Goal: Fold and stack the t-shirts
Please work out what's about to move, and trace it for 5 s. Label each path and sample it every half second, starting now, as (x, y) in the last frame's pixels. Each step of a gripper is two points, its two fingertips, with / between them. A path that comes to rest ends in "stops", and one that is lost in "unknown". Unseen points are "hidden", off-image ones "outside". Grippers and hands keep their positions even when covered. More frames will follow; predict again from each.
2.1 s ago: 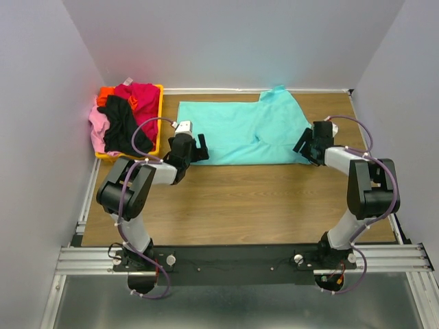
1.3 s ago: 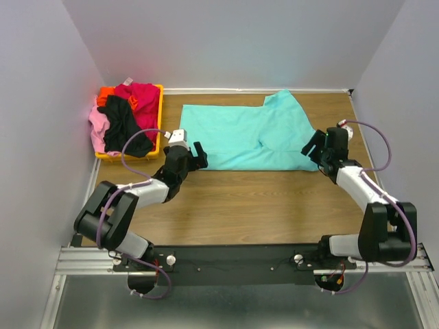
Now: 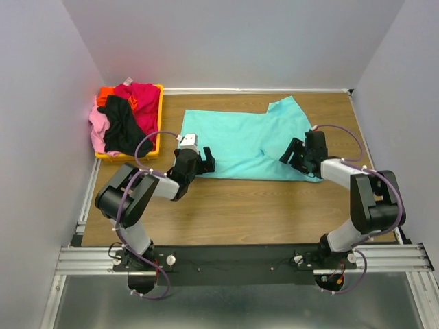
turquoise t-shirt: (254, 143) (257, 156) (257, 159) stops
robot's left gripper: (195, 160)/(213, 160) (198, 172)/(216, 171) (193, 169)/(212, 167) (179, 142)/(200, 138) (183, 131)/(203, 129) (179, 132)/(200, 130) (174, 138)/(196, 135) (179, 131)/(200, 128) (179, 120)/(196, 117) (182, 118)/(194, 115) (183, 119)/(193, 117)
robot's right gripper: (281, 160)/(294, 167) (285, 174)/(299, 181) (288, 171)/(302, 178) (292, 123)/(307, 129) (295, 95)/(312, 101) (296, 96)/(311, 101) (291, 108)/(300, 112) (294, 114)/(294, 114) (296, 113)/(296, 113) (296, 117)/(296, 117) (295, 117)/(295, 117)

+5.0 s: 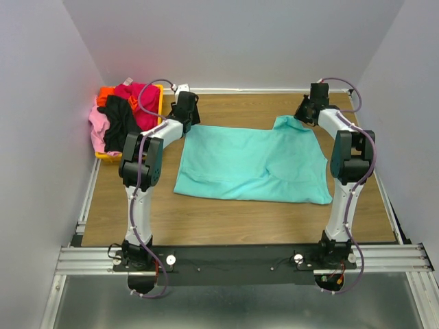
turquoise t-shirt: (256, 162) (256, 162) (256, 162) (256, 162) (256, 162) (254, 162) (252, 165) (252, 169) (252, 173) stops
robot's left gripper: (183, 119)/(193, 117) (183, 125)/(193, 124) (187, 126)/(192, 125) (188, 127)/(188, 127) (192, 128)/(192, 128) (191, 118)/(191, 118) (190, 127)/(190, 127) (188, 132)/(188, 132) (188, 138)/(188, 138) (184, 143)/(184, 143) (178, 154)/(182, 153)
robot's right gripper: (295, 117)/(295, 117) (294, 116)/(294, 116) (297, 118)/(297, 118) (298, 116)/(298, 116) (299, 116)/(299, 116) (304, 123)/(304, 123) (308, 141)/(308, 141) (311, 155)/(311, 155) (313, 162)/(313, 162) (314, 164)/(314, 164) (313, 167)/(315, 168)

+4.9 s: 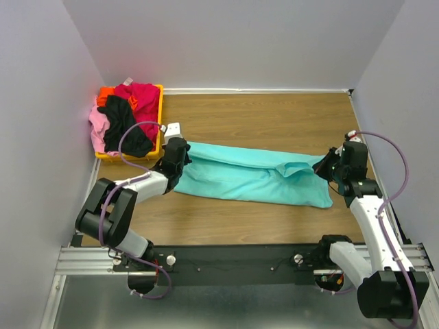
robot's left gripper: (183, 151)/(183, 151) (174, 149)/(192, 145) (206, 143)/(223, 143) (214, 144)/(230, 145) (213, 145)/(230, 146) (213, 146)/(229, 148) (213, 148)/(230, 149) (213, 148)/(230, 150) (213, 150)/(229, 152) (211, 154)/(228, 155) (208, 158)/(224, 159)
robot's right gripper: (314, 166)/(314, 166) (311, 163)/(321, 168) (277, 174)/(285, 176) (274, 182)/(282, 184) (276, 179)/(286, 181) (270, 174)/(278, 176) (264, 178)/(273, 180) (268, 179)/(278, 181) (274, 175)/(286, 178) (275, 180)/(284, 182) (269, 176)/(280, 179)

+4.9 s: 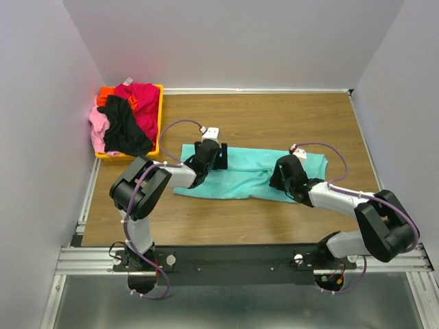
turquoise t-shirt: (250, 173) (246, 169) (242, 165) (242, 164) (245, 162) (253, 159) (257, 159) stops
robot's left gripper: (209, 157)/(226, 159) (203, 162)/(219, 162) (200, 165)/(217, 165) (206, 162)/(222, 163) (207, 168)/(224, 169) (227, 180)/(242, 181) (246, 190)/(260, 192) (245, 177)/(260, 182) (225, 177)/(242, 183) (213, 187)/(230, 190) (211, 195)/(226, 199)
robot's right gripper: (271, 179)/(281, 181) (267, 162)/(280, 166) (261, 153)/(278, 156) (277, 147)/(294, 153) (279, 141)/(296, 148) (271, 114)/(285, 120) (262, 107)/(276, 113) (264, 111)/(278, 116) (263, 155)/(281, 158) (274, 181)/(289, 186) (274, 204)/(285, 208)

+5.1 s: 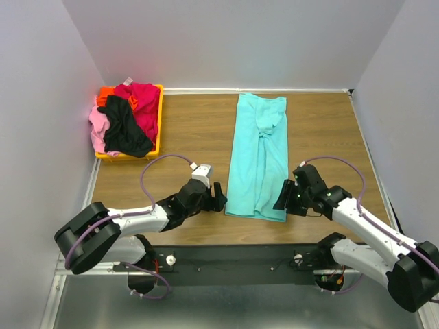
turquoise t-shirt: (259, 158) (259, 158) (259, 158) (259, 158) (259, 156) (260, 151) (262, 142) (261, 134) (260, 131) (261, 126) (262, 123)
robot's left gripper: (212, 196)/(227, 199) (215, 200)/(229, 204) (218, 202)/(230, 205) (222, 204)/(231, 207) (229, 206)/(229, 206) (235, 194)/(235, 194) (246, 172)/(246, 172) (241, 157)/(241, 157) (236, 141)/(236, 141) (238, 132)/(238, 132) (238, 123)/(238, 123)
robot's right gripper: (274, 207)/(286, 211) (276, 212)/(288, 216) (281, 216)/(285, 217) (282, 215)/(284, 216) (282, 214)/(282, 214) (281, 202)/(281, 202) (285, 180)/(285, 180) (283, 159)/(283, 159) (282, 144)/(282, 144) (288, 137)/(288, 137) (286, 129)/(286, 129)

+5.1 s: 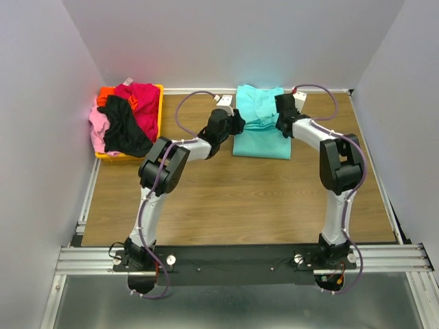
turquoise t-shirt: (262, 123) (262, 123) (262, 123) (262, 123) (262, 123) (262, 123) (261, 123) (261, 128) (257, 140) (253, 159) (251, 175)
robot's left gripper: (235, 120)/(243, 121) (225, 130)/(242, 132) (224, 145)/(239, 147) (227, 146)/(240, 148) (230, 146)/(241, 147) (232, 148)/(242, 150) (234, 150)/(236, 151) (238, 155)/(238, 155) (239, 175)/(239, 175) (244, 198)/(244, 198) (247, 222)/(247, 222)
robot's right gripper: (285, 125)/(286, 126) (276, 123)/(292, 129) (279, 140)/(296, 146) (281, 150)/(297, 157) (284, 150)/(297, 157) (282, 153)/(292, 158) (283, 155)/(287, 157) (285, 159)/(285, 159) (283, 167)/(283, 167) (285, 177)/(285, 177) (288, 183)/(288, 183)

